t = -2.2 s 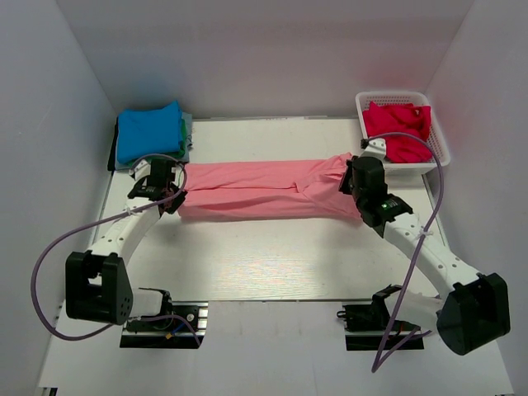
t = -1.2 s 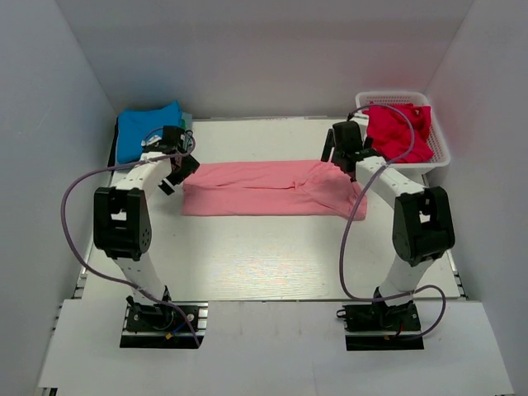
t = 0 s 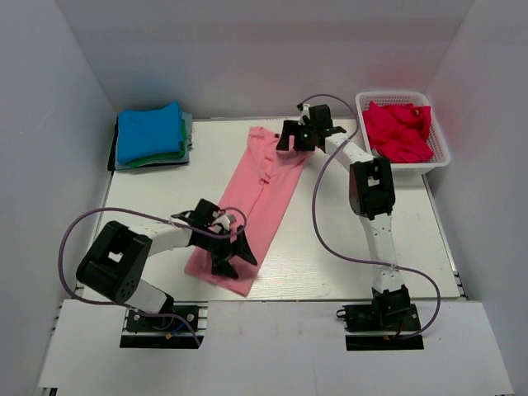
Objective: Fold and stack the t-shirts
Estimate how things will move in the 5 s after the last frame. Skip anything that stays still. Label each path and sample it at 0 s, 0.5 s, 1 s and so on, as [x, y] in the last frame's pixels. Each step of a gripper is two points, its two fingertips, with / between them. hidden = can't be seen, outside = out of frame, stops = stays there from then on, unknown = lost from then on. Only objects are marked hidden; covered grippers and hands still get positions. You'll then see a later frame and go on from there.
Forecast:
pink t-shirt: [250, 211] [249, 214] [250, 213] [257, 206] [280, 189] [280, 189] [280, 189] [280, 187] [280, 180] [280, 167] [280, 162]
robot's left gripper: [238, 277]/[257, 265] [268, 257]/[286, 255] [208, 231]/[234, 223] [198, 237]/[225, 228] [223, 241]/[249, 240] [232, 261]/[253, 263] [246, 263]/[252, 264] [252, 261]/[252, 261] [256, 231]/[256, 231] [256, 192]/[256, 192] [249, 166]/[249, 166]
robot's right gripper: [277, 149]/[294, 149] [274, 152]/[290, 148] [258, 201]/[280, 199] [266, 188]/[287, 189] [284, 173]/[304, 173] [300, 234]/[320, 234] [300, 254]/[317, 256] [309, 259]/[309, 259] [307, 233]/[307, 233] [309, 189]/[309, 189] [306, 164]/[306, 164]

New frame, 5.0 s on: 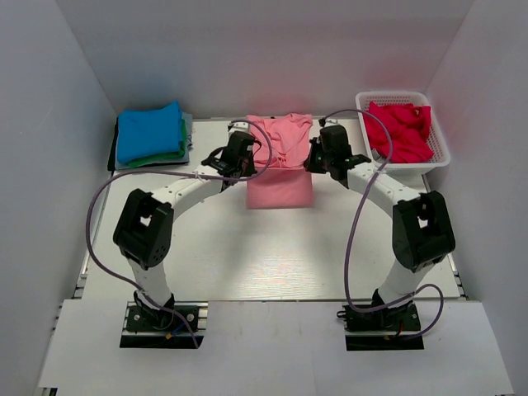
pink t-shirt: [280, 162] [280, 159] [280, 158] [280, 158] [280, 159] [280, 161] [290, 189] [296, 201] [296, 203] [295, 205] [291, 211]
robot's left gripper: [249, 166]/[249, 166] [251, 162]/[251, 162] [238, 155]/[262, 153] [233, 196]/[256, 194] [242, 198]/[250, 197] [249, 198]/[249, 198] [244, 233]/[244, 233] [247, 258]/[260, 259] [260, 252]/[265, 253] stops
robot's right gripper: [306, 164]/[306, 164] [305, 157]/[305, 157] [294, 150]/[315, 153] [300, 185]/[320, 189] [302, 195]/[314, 198] [307, 200]/[307, 200] [316, 230]/[316, 230] [323, 252]/[323, 252] [322, 251]/[322, 251] [324, 253]/[324, 253] [327, 245]/[327, 245]

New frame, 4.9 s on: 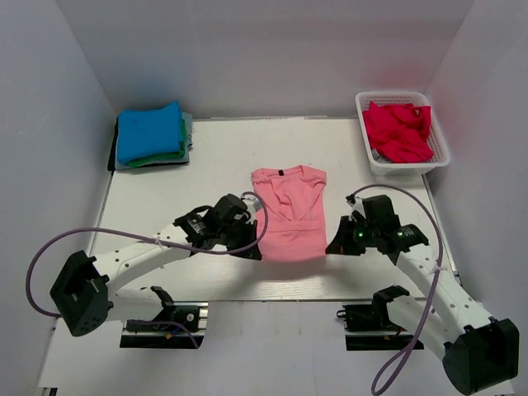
pink t-shirt: [290, 214] [293, 201] [293, 195] [291, 190] [291, 188] [292, 188] [292, 187] [291, 186] [292, 186] [273, 178] [254, 169]
robot's left gripper: [261, 258]/[261, 258] [264, 212]/[264, 212] [258, 181]/[258, 181] [252, 171]/[252, 171] [237, 161]/[261, 156] [257, 164]/[280, 161] [253, 168]/[275, 166] [250, 170]/[272, 169] [248, 188]/[271, 185] [270, 182]/[274, 182] [251, 172]/[251, 172]
robot's right gripper: [327, 250]/[327, 250] [328, 199]/[328, 199] [325, 170]/[325, 170] [315, 158]/[315, 158] [302, 145]/[321, 151] [294, 149]/[311, 155] [294, 153]/[308, 161] [297, 150]/[312, 156] [304, 187]/[320, 192] [308, 186]/[324, 191] [318, 183]/[336, 188]

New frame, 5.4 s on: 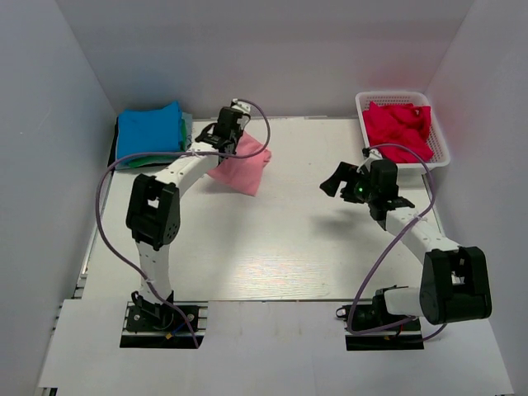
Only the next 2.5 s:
pink t-shirt: [240, 163] [198, 132] [189, 117] [176, 114] [165, 118] [165, 125]
robot's left gripper: [223, 143]/[223, 143] [191, 114]/[191, 114] [175, 95]/[175, 95] [158, 93]/[158, 93] [139, 100]/[139, 100] [114, 116]/[135, 119]
robot's right gripper: [322, 185]/[341, 190] [323, 193]/[342, 198] [322, 196]/[342, 202] [320, 197]/[340, 203] [319, 195]/[338, 202] [318, 193]/[338, 200]

